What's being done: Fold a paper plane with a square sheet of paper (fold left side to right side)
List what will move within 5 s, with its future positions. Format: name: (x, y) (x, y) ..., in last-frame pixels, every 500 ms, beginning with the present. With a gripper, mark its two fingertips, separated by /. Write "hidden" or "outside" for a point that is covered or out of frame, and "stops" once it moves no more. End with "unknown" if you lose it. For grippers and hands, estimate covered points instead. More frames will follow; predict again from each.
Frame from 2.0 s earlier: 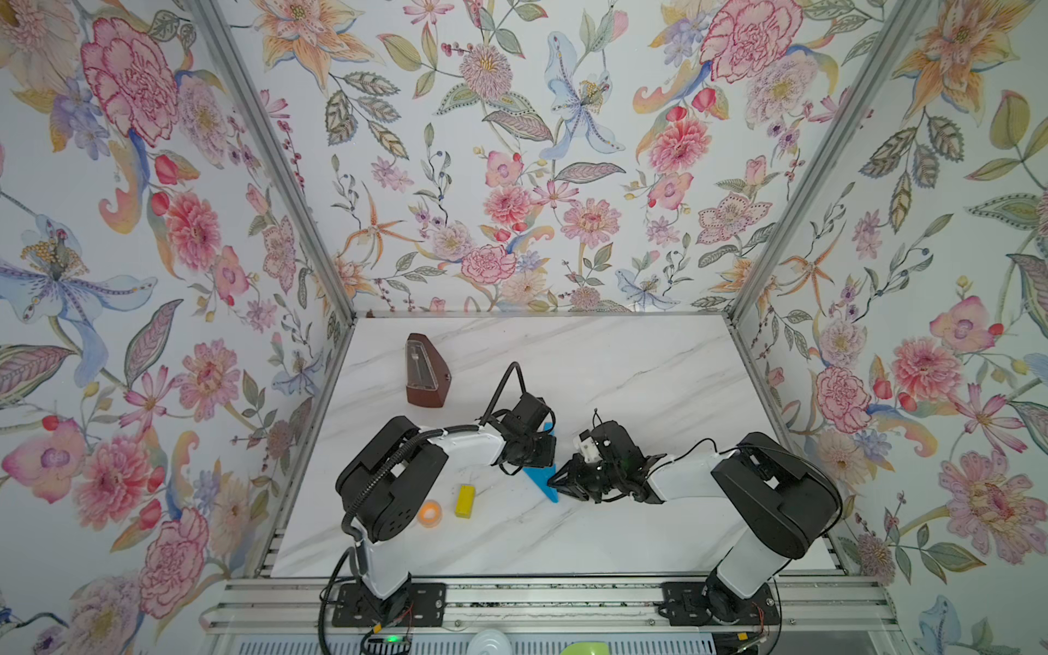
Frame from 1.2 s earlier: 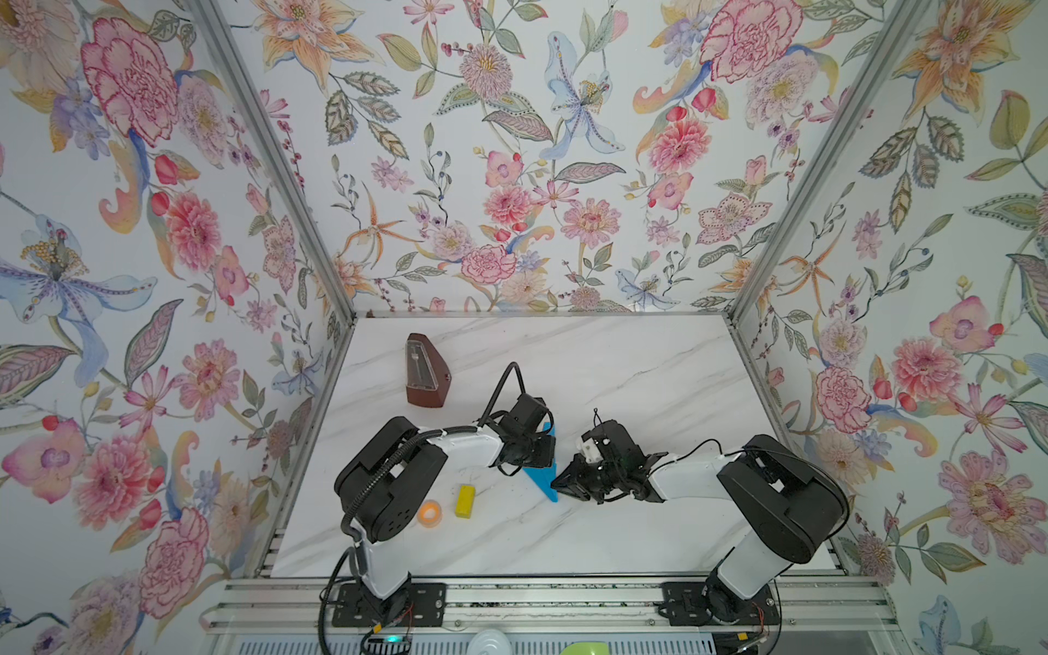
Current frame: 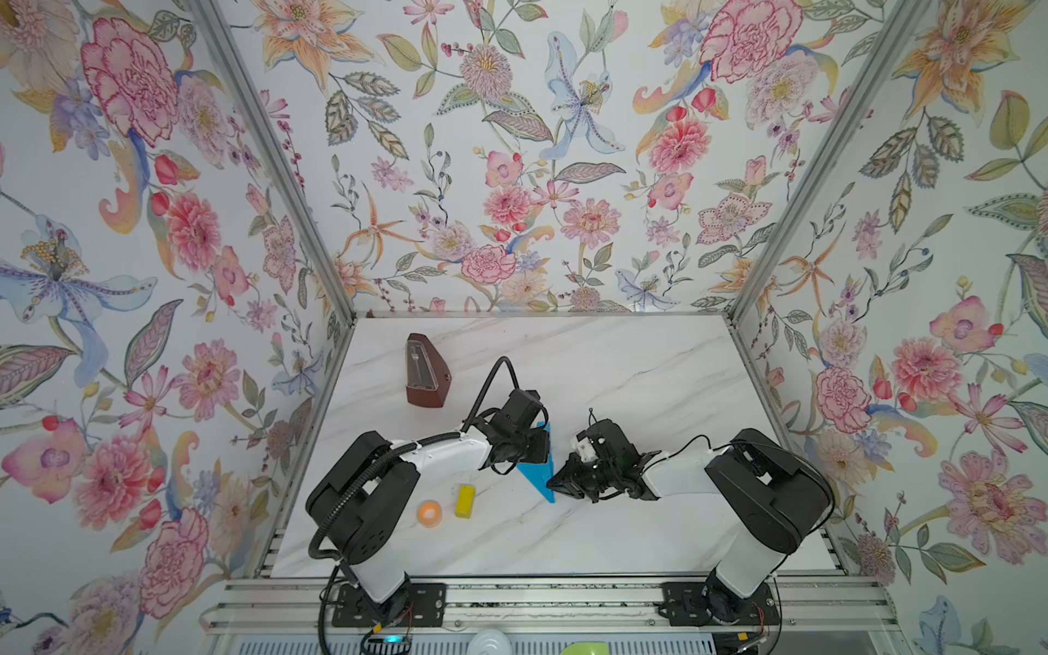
right gripper: (545, 483)/(547, 488) (547, 483)/(549, 488) (548, 477)/(549, 482) (549, 461)/(551, 466) (547, 474)/(549, 479) (547, 491)/(549, 496) (554, 502)/(556, 507) (542, 469)/(544, 474) (543, 476)/(545, 481) stops

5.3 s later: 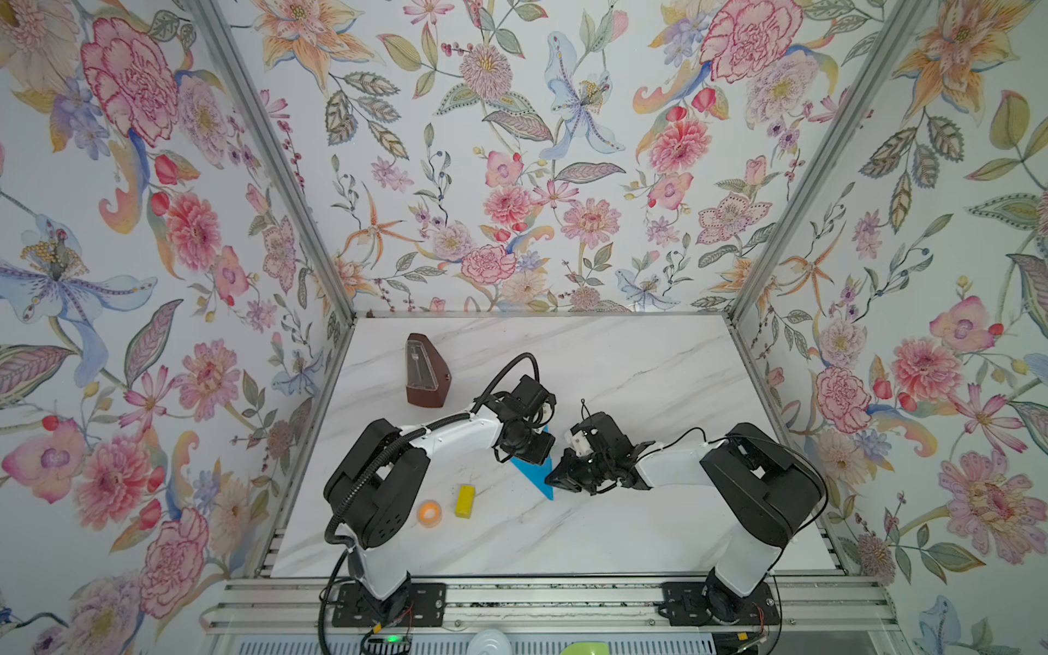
left gripper: (539, 462)/(542, 458) (535, 468)/(539, 465) (530, 463)/(534, 460) (522, 445)/(526, 442) (517, 433)/(521, 430) (510, 421)/(515, 420) (505, 421)/(510, 419) (527, 442)/(532, 439) stops
right gripper: (545, 478)/(547, 483) (545, 478)/(547, 483) (545, 478)/(547, 483) (545, 478)/(547, 483) (545, 478)/(547, 483) (545, 478)/(547, 483) (545, 478)/(547, 483) (547, 475)/(549, 480) (554, 460)/(559, 469) (553, 456)/(558, 464) (557, 451)/(560, 457)

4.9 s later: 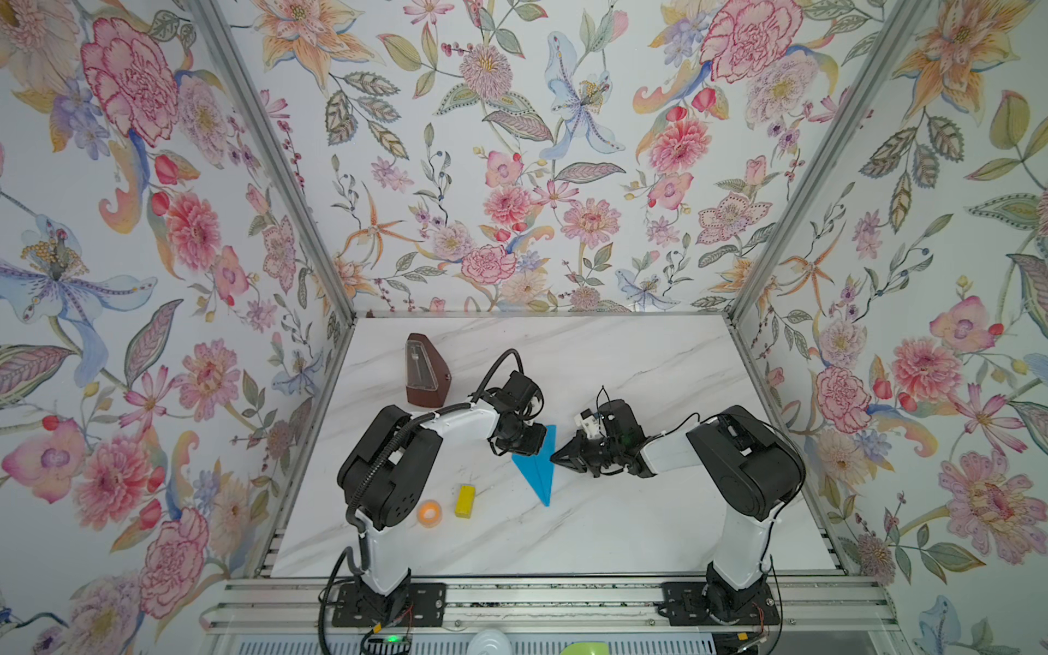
blue paper sheet: (535, 457) (571, 427) (600, 439) (581, 464) stops
left gripper: (530, 454)/(535, 450) (530, 427)/(534, 419) (518, 407)/(521, 398) (520, 412)/(523, 402) (551, 447)/(555, 438) (562, 466)/(564, 459) (568, 475)/(568, 470) stops
right gripper: (550, 457)/(553, 463) (585, 426)/(588, 431) (582, 437)/(584, 441) (561, 456)/(564, 461) (591, 465)/(593, 470) (588, 480)/(590, 485) (576, 480)/(578, 485) (573, 483)/(575, 488) (573, 483)/(575, 488) (590, 466)/(596, 476) (591, 467)/(597, 475)

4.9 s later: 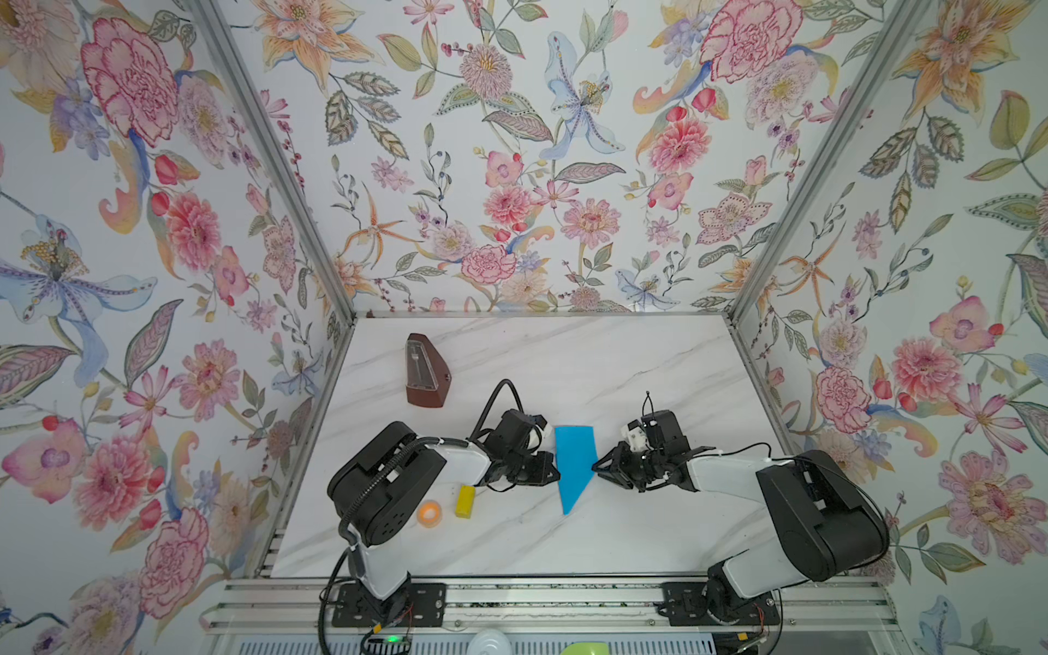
right gripper: (591, 467)/(598, 477) (592, 467)/(596, 473) (588, 466)/(589, 470) (571, 462)/(573, 467) (563, 458)/(565, 463) stops

